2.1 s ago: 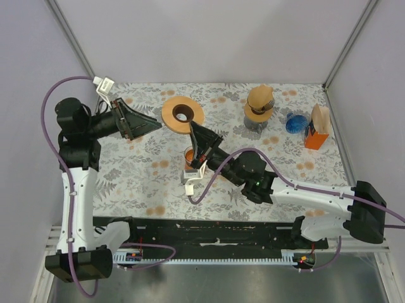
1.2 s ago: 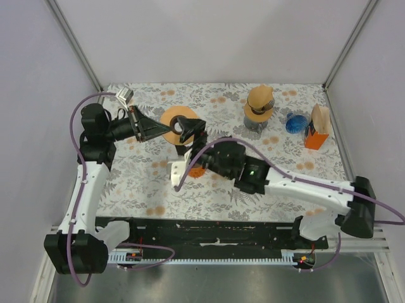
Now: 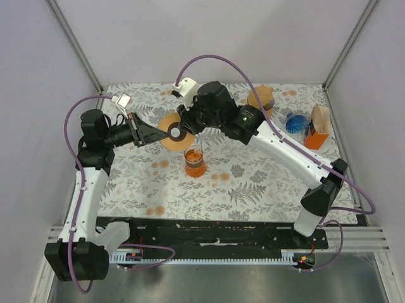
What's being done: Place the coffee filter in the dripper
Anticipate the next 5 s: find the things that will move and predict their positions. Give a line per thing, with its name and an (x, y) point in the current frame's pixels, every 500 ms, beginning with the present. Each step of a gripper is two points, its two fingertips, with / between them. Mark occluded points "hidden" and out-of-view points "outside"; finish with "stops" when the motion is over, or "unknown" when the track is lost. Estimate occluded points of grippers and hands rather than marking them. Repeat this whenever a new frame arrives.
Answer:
wooden dripper ring: (176, 132) (181, 138) (190, 147) (193, 151) stops
robot's left gripper: (168, 134)/(168, 134) (151, 129)/(162, 125) (139, 129)/(153, 123) (139, 129)/(153, 123) (139, 129)/(153, 123) (139, 129)/(153, 123) (138, 129)/(152, 123) (138, 128)/(151, 123) (135, 126)/(148, 121) (141, 106)/(156, 107) (147, 112)/(162, 115)
robot's right gripper: (182, 123)/(186, 118) (198, 127)/(204, 121) (197, 143)/(202, 138) (195, 148)/(200, 142) (194, 149)/(199, 143) (190, 151)/(201, 137) (227, 111)/(245, 97) (285, 113)/(303, 119) (290, 113)/(297, 118) (286, 122)/(295, 129) (283, 118)/(293, 125)

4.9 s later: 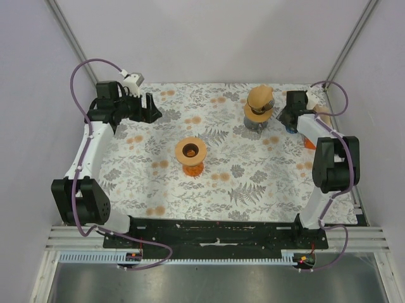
blue ribbed dripper cone: (296, 123) (296, 123) (296, 123) (312, 78) (252, 79) (200, 104) (185, 119) (182, 125) (182, 131) (185, 138) (188, 142)
robot's left gripper: (146, 111)/(161, 114) (150, 107)/(163, 112) (147, 106)/(161, 111) (150, 119)/(163, 122) (144, 116)/(158, 115) (149, 104)/(163, 106) (176, 112)/(181, 114) (178, 125)/(178, 125) (177, 130)/(177, 130) (180, 135)/(180, 135) (182, 138)/(182, 138)
robot's right gripper: (283, 120)/(293, 127) (284, 117)/(294, 125) (289, 121)/(289, 121) (305, 91)/(305, 91) (249, 80)/(249, 80) (199, 112)/(199, 112) (191, 123)/(191, 123) (194, 135)/(189, 119) (189, 109)/(201, 96) (190, 133)/(195, 130) (193, 137)/(193, 137)

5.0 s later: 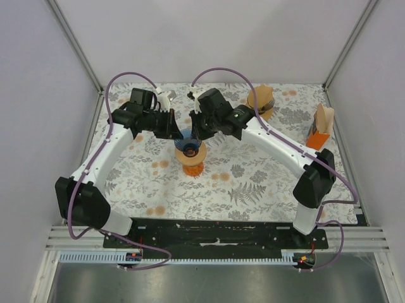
wooden dripper ring: (190, 151) (190, 153) (192, 153) (191, 153) (195, 145) (197, 141) stops
blue ribbed dripper cone: (188, 142) (189, 145) (190, 145) (189, 145) (194, 137) (197, 134) stops
orange glass carafe: (192, 162) (192, 163) (193, 162) (193, 162) (196, 155) (197, 152) stops
robot's left gripper: (182, 137)/(182, 137) (183, 141)/(183, 141) (185, 141)/(185, 141) (184, 141)/(184, 141) (180, 132)/(185, 133) (178, 129)/(186, 132) (171, 124)/(180, 126) (166, 123)/(174, 125) (164, 122)/(172, 124) (162, 122)/(170, 124) (160, 104)/(169, 109)
robot's right gripper: (193, 137)/(193, 137) (193, 138)/(193, 138) (191, 140)/(191, 140) (190, 138)/(190, 138) (194, 133)/(202, 127) (219, 96)/(233, 89) (306, 91)/(323, 93) (314, 115)/(322, 114) (322, 116)/(325, 116) (330, 99)/(330, 99) (298, 62)/(298, 62)

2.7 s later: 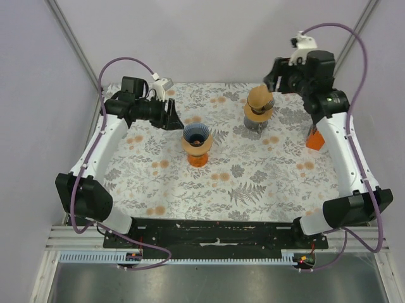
robot's left gripper: (175, 124)/(184, 127) (168, 123)/(177, 126) (164, 122)/(173, 124) (163, 122)/(172, 124) (160, 112)/(168, 115) (164, 101)/(173, 108) (178, 91)/(183, 106) (180, 96)/(183, 114) (181, 94)/(183, 108) (185, 103)/(185, 103) (180, 106)/(180, 106)
robot's right gripper: (265, 79)/(280, 78) (308, 106)/(320, 107) (319, 115)/(324, 114) (326, 113)/(326, 113) (335, 79)/(335, 79) (250, 72)/(250, 72) (206, 91)/(206, 91) (205, 82)/(205, 82) (201, 90)/(201, 90) (201, 99)/(201, 89) (201, 95)/(203, 80)

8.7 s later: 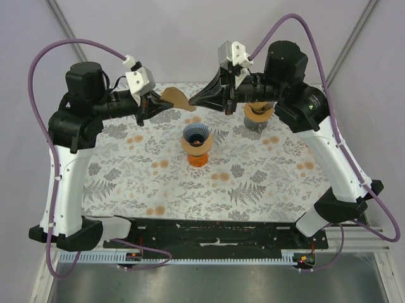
robot's right gripper: (189, 100)/(189, 100) (185, 95)/(185, 95) (180, 93)/(180, 93) (175, 98)/(175, 95) (175, 94)/(177, 87) (183, 103)/(185, 89) (188, 106)/(190, 92) (192, 106)/(192, 102) (191, 108)/(193, 97) (192, 106)/(195, 92) (192, 104)/(192, 101)

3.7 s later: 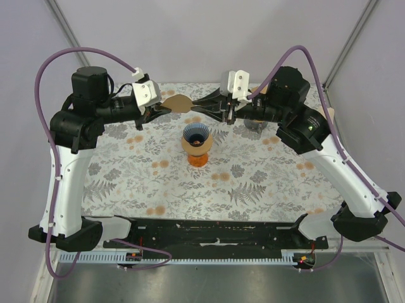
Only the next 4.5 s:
brown paper coffee filter: (177, 104) (178, 102) (177, 105) (175, 105) (173, 104) (172, 104) (173, 105) (172, 105) (164, 95) (156, 87)
robot's left gripper: (171, 110)/(171, 110) (171, 110)/(171, 110) (170, 110)/(170, 110) (170, 110)/(170, 110) (170, 110)/(170, 110) (170, 110)/(170, 110) (170, 110)/(170, 110) (158, 107)/(158, 107) (146, 84)/(146, 84) (144, 83)/(144, 83)
robot's right gripper: (192, 106)/(192, 102) (192, 107)/(194, 96) (192, 104)/(194, 94) (191, 105)/(192, 102) (189, 107)/(189, 105) (184, 105)/(184, 104) (178, 99)/(179, 95) (196, 104)/(199, 75) (180, 97)/(184, 84) (167, 96)/(167, 89)

